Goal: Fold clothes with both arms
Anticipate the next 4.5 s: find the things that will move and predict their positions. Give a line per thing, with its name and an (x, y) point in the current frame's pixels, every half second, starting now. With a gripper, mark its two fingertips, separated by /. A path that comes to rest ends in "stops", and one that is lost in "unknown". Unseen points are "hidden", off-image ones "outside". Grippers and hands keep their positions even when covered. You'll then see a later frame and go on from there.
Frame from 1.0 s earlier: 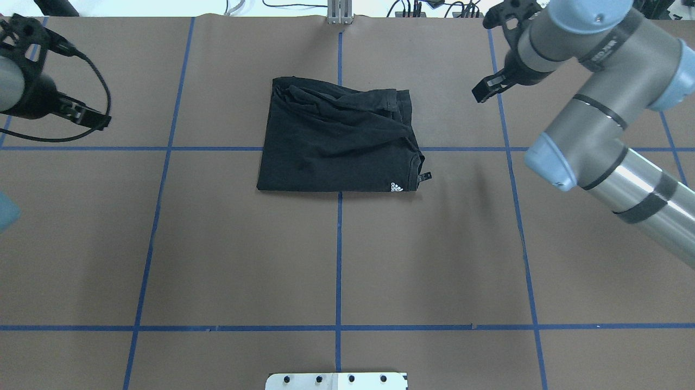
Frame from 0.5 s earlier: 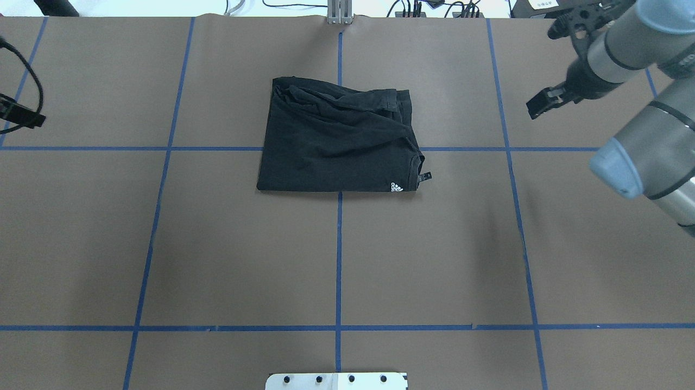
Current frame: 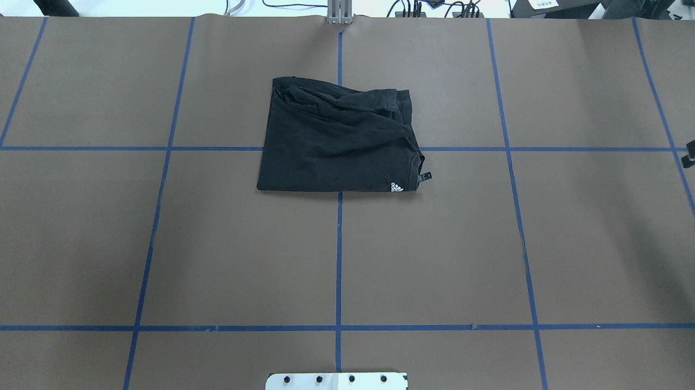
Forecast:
robot's right gripper: (680, 164)/outside outside outside outside outside outside stops

